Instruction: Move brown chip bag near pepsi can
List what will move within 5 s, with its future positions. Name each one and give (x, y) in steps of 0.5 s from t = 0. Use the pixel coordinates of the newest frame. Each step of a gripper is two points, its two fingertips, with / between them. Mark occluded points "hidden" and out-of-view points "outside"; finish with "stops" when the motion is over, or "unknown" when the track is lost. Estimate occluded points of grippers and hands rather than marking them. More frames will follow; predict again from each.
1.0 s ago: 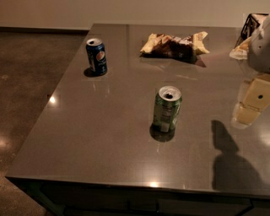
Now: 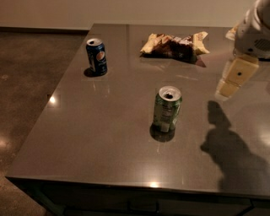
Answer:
brown chip bag: (174, 46) (174, 46) (174, 46) (174, 46) (174, 46) (174, 46) (174, 46) (174, 46) (172, 46) (164, 48) (145, 55)
robot gripper: (221, 99)/(219, 89) (206, 86)/(206, 77) (192, 74)/(194, 65) (181, 64)/(184, 55) (179, 57)/(183, 48) (178, 54)/(181, 44) (175, 55)/(175, 44) (177, 55)/(177, 46) (181, 50)/(180, 46) (174, 45)/(173, 42) (160, 48)/(158, 44)

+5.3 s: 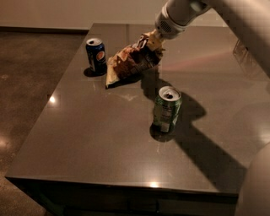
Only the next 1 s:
brown chip bag: (133, 60) (123, 63) (119, 64)
blue pepsi can: (97, 57) (85, 58) (81, 58)
robot gripper: (150, 49)/(149, 45) (140, 52)/(139, 48) (136, 53)/(135, 49)

